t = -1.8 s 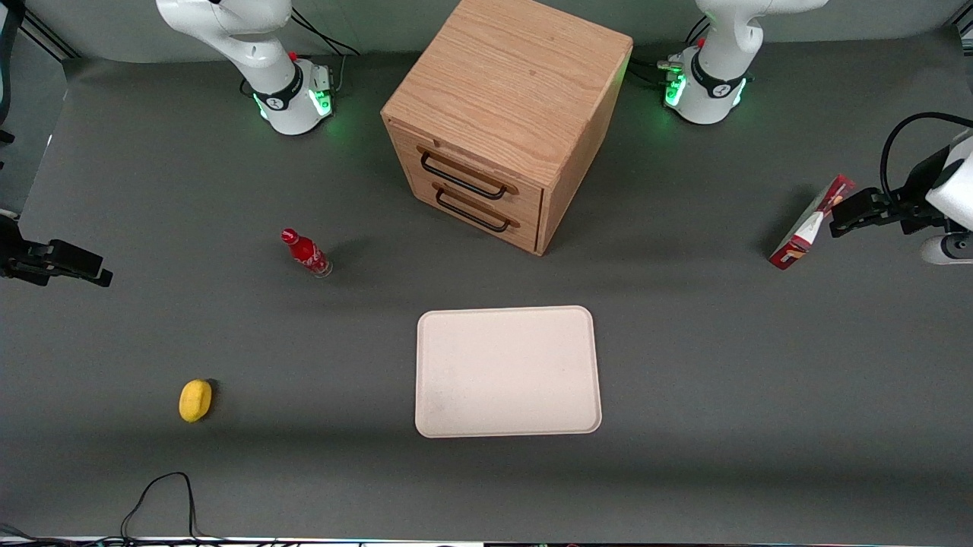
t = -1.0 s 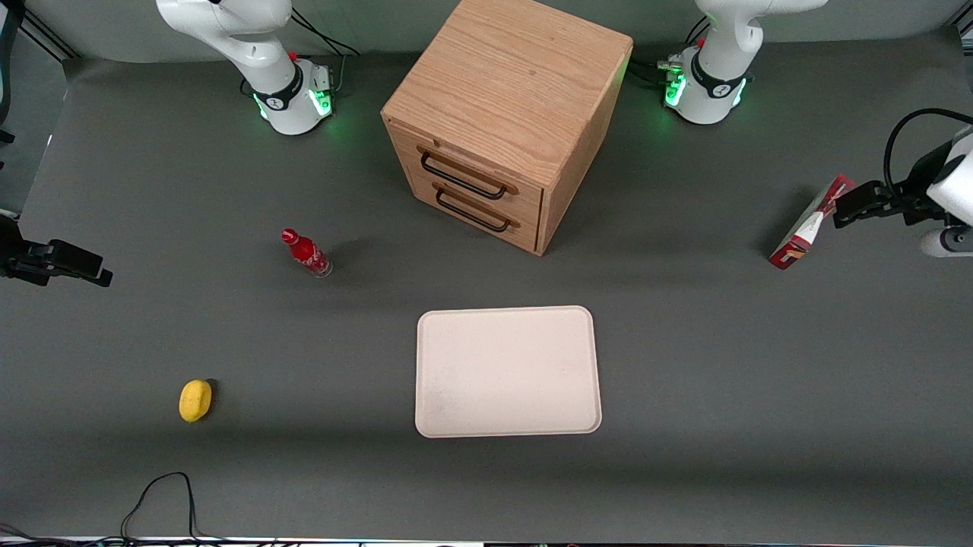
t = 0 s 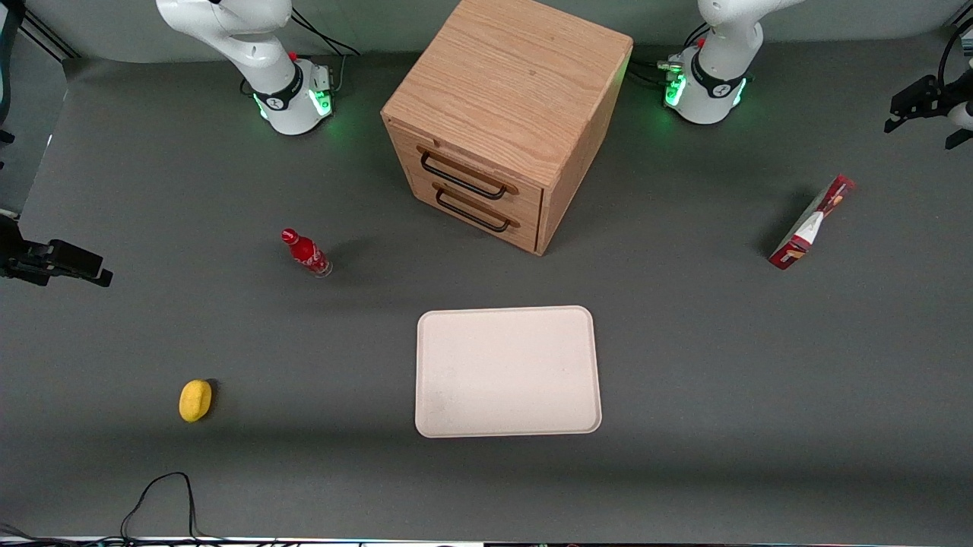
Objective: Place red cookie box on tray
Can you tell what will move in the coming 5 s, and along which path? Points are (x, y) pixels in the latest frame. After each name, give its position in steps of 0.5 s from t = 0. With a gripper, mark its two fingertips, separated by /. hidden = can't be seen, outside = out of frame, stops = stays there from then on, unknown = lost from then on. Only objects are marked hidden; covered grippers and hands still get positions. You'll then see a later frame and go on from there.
red cookie box: (810, 222) (810, 222) (810, 222) (810, 222) (810, 222) (816, 222) (821, 222) (831, 224) (860, 236) (890, 248) (874, 263)
gripper: (888, 128)/(945, 143) (890, 108)/(941, 135) (863, 133)/(911, 158) (826, 174)/(864, 199) (808, 191)/(843, 217) (806, 196)/(831, 215) (818, 208)/(819, 208) (858, 203)/(859, 204) outside outside (855, 252)/(857, 253)

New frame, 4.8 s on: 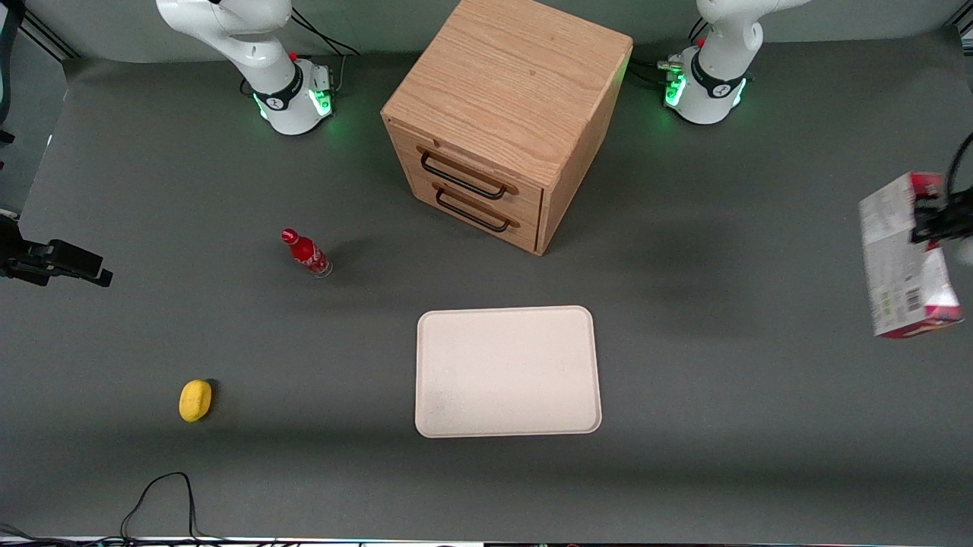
red cookie box: (909, 255) (807, 278) (704, 301) (603, 324) (587, 347) (583, 355) stops
gripper: (915, 237)/(916, 237) (735, 267)/(736, 267) (615, 267)/(617, 267) (600, 311)/(601, 311) (584, 339)/(585, 339) (581, 344)/(582, 344) (574, 349)/(585, 350) (572, 328)/(620, 330) (639, 255)/(701, 254) (755, 234)/(820, 234) (823, 242)/(888, 241)

